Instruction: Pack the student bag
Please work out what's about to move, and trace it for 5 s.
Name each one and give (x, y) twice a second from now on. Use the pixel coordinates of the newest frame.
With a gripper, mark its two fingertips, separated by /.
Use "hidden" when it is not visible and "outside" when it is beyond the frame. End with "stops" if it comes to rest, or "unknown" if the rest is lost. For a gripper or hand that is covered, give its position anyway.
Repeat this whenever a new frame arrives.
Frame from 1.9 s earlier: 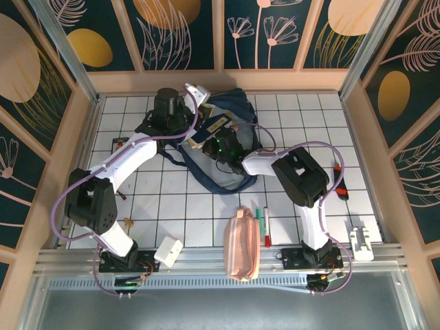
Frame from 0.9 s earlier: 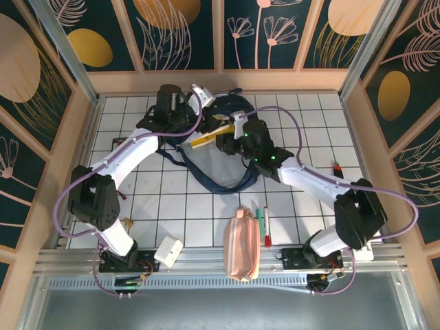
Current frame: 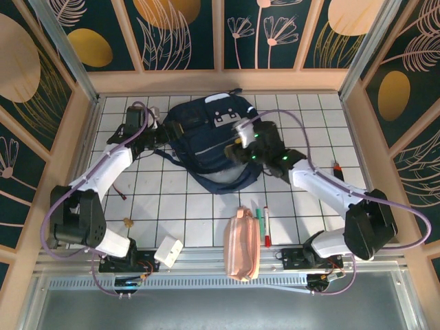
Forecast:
navy blue backpack: (214, 141) (214, 141) (214, 141) (214, 141) (214, 141) (215, 140) (216, 140) (220, 137) (224, 137) (223, 138) (221, 140)
robot's left gripper: (165, 138)/(179, 131) (162, 158)/(168, 155) (159, 162)/(165, 159) (156, 155)/(163, 155) (161, 152)/(169, 157) (165, 155)/(173, 164) (171, 153)/(177, 161) (178, 154)/(182, 162) (184, 145)/(187, 153) (188, 143)/(191, 150) (188, 147)/(190, 151)
robot's right gripper: (228, 148)/(237, 142) (192, 137)/(202, 129) (174, 144)/(182, 141) (177, 143)/(186, 140) (183, 138)/(183, 138) (186, 121)/(186, 121) (186, 119)/(186, 119) (197, 112)/(197, 112) (198, 115)/(198, 115) (193, 118)/(193, 118) (191, 118)/(191, 118)

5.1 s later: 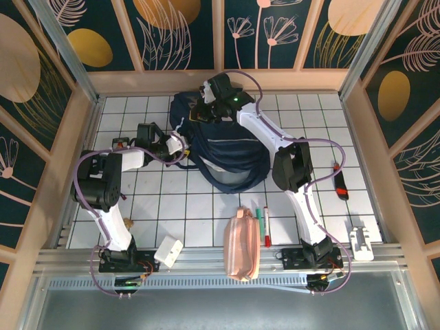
navy blue backpack: (221, 140) (221, 140) (220, 139) (220, 138) (218, 134) stops
robot's left gripper: (188, 150)/(189, 152) (187, 151)/(187, 151) (186, 151)/(186, 151) (185, 154)/(185, 154) (197, 157)/(197, 157) (221, 173)/(221, 173) (215, 161)/(217, 172) (205, 160)/(204, 174) (209, 160)/(207, 173) (209, 167)/(209, 168) (209, 167)/(209, 167)
robot's right gripper: (191, 118)/(191, 118) (192, 118)/(192, 118) (191, 117)/(191, 117) (188, 121)/(188, 121) (186, 125)/(186, 125) (185, 126)/(185, 126) (209, 113)/(213, 114) (218, 152)/(225, 152) (218, 175)/(225, 177) (220, 177)/(222, 178) (235, 172)/(235, 172)

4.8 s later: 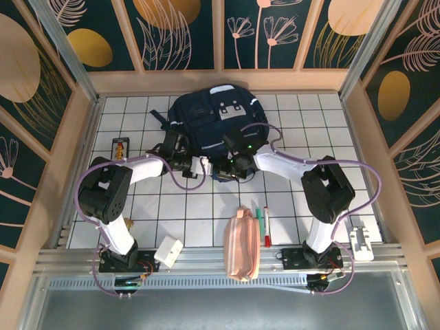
navy blue backpack: (217, 131) (217, 130) (214, 131) (209, 133) (207, 134) (207, 134) (206, 135) (201, 135) stops
robot's left gripper: (210, 167)/(210, 167) (209, 164)/(209, 164) (197, 143)/(198, 162) (217, 159)/(217, 166) (215, 147)/(217, 172) (217, 160)/(217, 161) (209, 165)/(209, 167) (207, 162)/(207, 166) (208, 133)/(213, 148) (204, 139)/(205, 154) (201, 147)/(201, 155)
robot's right gripper: (222, 176)/(222, 176) (257, 165)/(257, 165) (237, 163)/(237, 163) (227, 163)/(227, 163) (227, 166)/(227, 166) (228, 166)/(228, 166) (253, 153)/(253, 153) (247, 145)/(251, 146) (262, 127)/(269, 125) (241, 132)/(243, 125) (240, 135)/(241, 131)

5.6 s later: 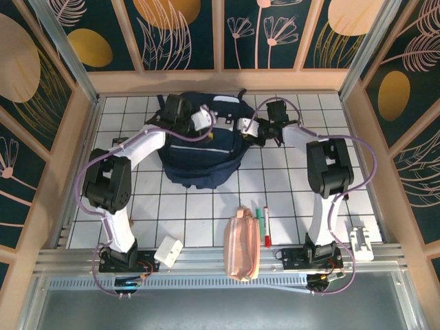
robot's left gripper: (205, 120)/(210, 135) (217, 117)/(223, 128) (217, 117)/(224, 128) (216, 117)/(224, 128) stops
robot's right gripper: (244, 135)/(244, 135) (244, 139)/(244, 139) (250, 125)/(252, 116) (237, 129)/(241, 129) (243, 135)/(249, 136) (242, 137)/(246, 138) (241, 138)/(244, 139) (241, 143)/(246, 144) (245, 136)/(246, 136) (247, 138)/(253, 138) (243, 144)/(246, 139)

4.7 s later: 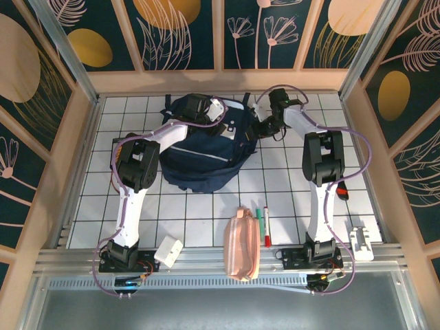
robot's left gripper: (213, 116)/(222, 126) (213, 117)/(222, 126) (213, 117)/(222, 126) (213, 117)/(222, 126) (213, 117)/(222, 126) (213, 117)/(222, 125) (212, 115)/(222, 123) (211, 115)/(222, 122) (210, 110)/(222, 116) (187, 150)/(199, 147) (182, 170)/(193, 166)
robot's right gripper: (248, 138)/(253, 137) (245, 148)/(247, 143) (247, 153)/(248, 149) (248, 148)/(248, 143) (248, 144)/(249, 137) (246, 147)/(246, 145) (245, 148)/(245, 148) (226, 172)/(226, 172) (227, 170)/(227, 163) (220, 163)/(217, 154) (214, 160)/(214, 160)

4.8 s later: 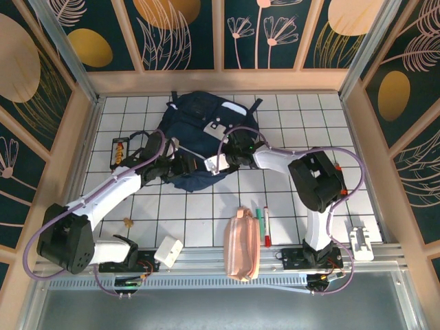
navy blue backpack: (206, 140) (204, 133) (202, 129) (200, 128) (199, 127) (198, 128) (198, 130) (197, 131) (200, 132) (204, 132) (207, 133)
robot's left gripper: (181, 170)/(193, 166) (189, 160)/(199, 156) (199, 147)/(210, 146) (202, 139)/(214, 142) (203, 143)/(214, 143) (202, 146)/(202, 146) (199, 158)/(206, 159) (205, 156)/(214, 157) (189, 154)/(190, 154) (189, 156)/(202, 156) (203, 153)/(213, 151)
robot's right gripper: (216, 164)/(215, 160) (215, 142)/(215, 142) (219, 122)/(219, 122) (214, 122)/(214, 122) (210, 124)/(210, 124) (209, 128)/(209, 128) (211, 130)/(211, 130) (201, 136)/(201, 136) (203, 135)/(203, 135) (216, 129)/(216, 129) (213, 128)/(213, 128)

